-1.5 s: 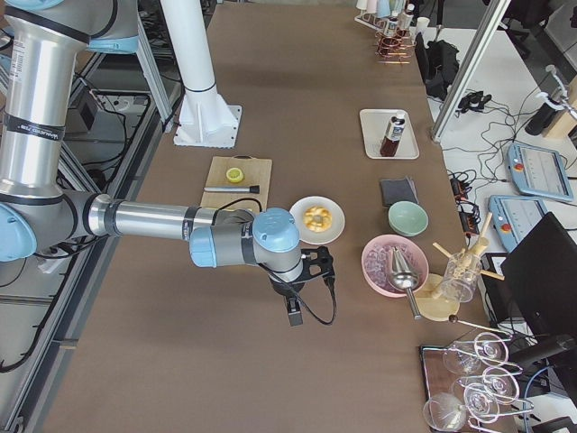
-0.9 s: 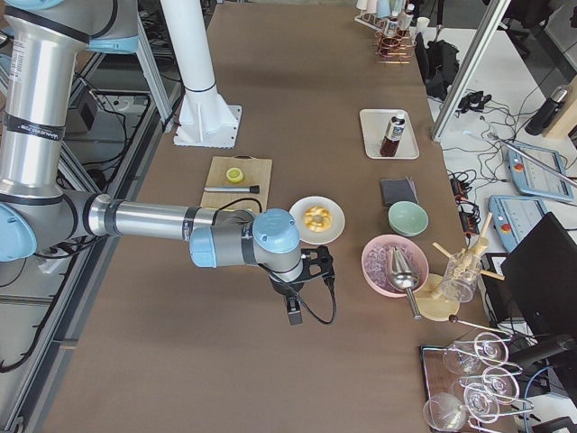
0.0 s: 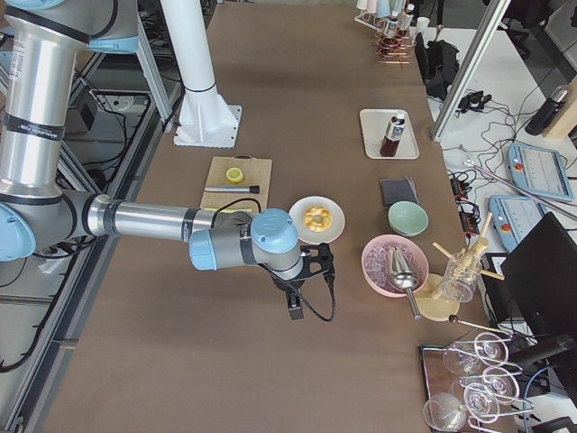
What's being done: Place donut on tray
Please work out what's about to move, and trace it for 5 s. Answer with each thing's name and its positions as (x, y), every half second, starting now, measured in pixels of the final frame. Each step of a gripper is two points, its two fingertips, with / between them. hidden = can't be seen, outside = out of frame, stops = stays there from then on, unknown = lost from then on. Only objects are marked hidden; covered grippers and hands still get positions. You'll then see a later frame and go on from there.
white plate: (316, 220) (316, 220) (316, 220) (316, 220) (316, 220) (316, 220) (316, 220) (318, 211) (319, 194) (321, 164) (319, 139)
robot's left gripper: outside outside outside outside outside outside outside outside outside outside (322, 21)/(321, 24)
robot's right gripper: (294, 280)/(299, 312) (293, 281)/(298, 313) (293, 279)/(298, 311) (305, 258)/(307, 287) (316, 235)/(316, 259) (322, 232)/(321, 250) (321, 236)/(320, 250) (320, 243)/(320, 245) (322, 225)/(322, 226) (321, 188)/(321, 189) (314, 152)/(314, 153)

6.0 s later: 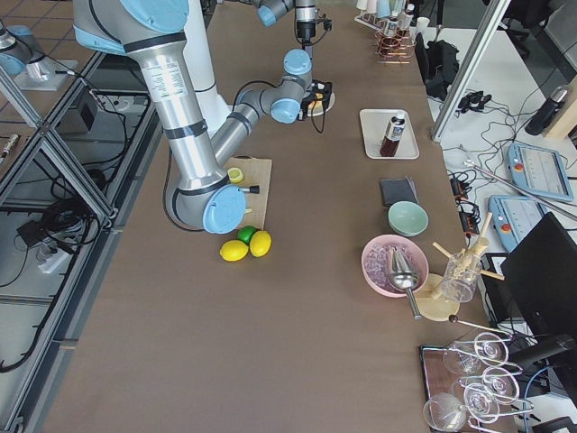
white plate: (313, 99) (308, 95) (303, 92) (304, 92) (306, 91) (330, 96) (354, 101) (372, 109) (389, 117) (394, 122) (394, 123)
yellow donut: (313, 99) (308, 95) (303, 92) (304, 92) (306, 91) (329, 96) (352, 102) (369, 110) (387, 118) (392, 123) (391, 124)
robot's left gripper: (306, 67)/(307, 71) (301, 73)/(302, 77) (298, 76)/(300, 79) (298, 78)/(299, 79) (299, 79)/(299, 79) (307, 82)/(307, 82) (344, 91)/(345, 91) (369, 104)/(369, 104) (377, 112)/(378, 112) (375, 113)/(380, 114) (363, 88)/(374, 92)
robot's right gripper: (305, 115)/(305, 116) (296, 112)/(296, 113) (295, 107)/(295, 108) (296, 103)/(296, 104) (296, 103)/(296, 104) (300, 97)/(297, 113) (299, 108)/(296, 128) (296, 125)/(293, 146) (292, 137)/(290, 158) (293, 139)/(292, 160) (297, 142)/(296, 164)

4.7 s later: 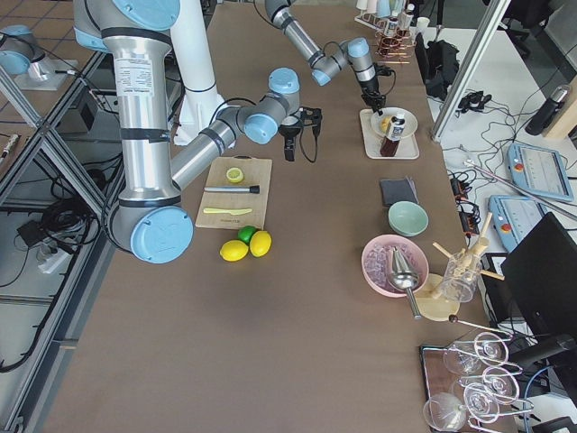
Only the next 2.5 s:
robot's left gripper: (373, 106)/(381, 109) (358, 74)/(367, 78) (338, 26)/(337, 32) outside/(320, 6) outside outside
robot's right gripper: (294, 139)/(293, 160) (300, 150)/(300, 171) (311, 182)/(315, 206) (310, 223)/(317, 250) (297, 251)/(305, 279) (287, 266)/(294, 296)

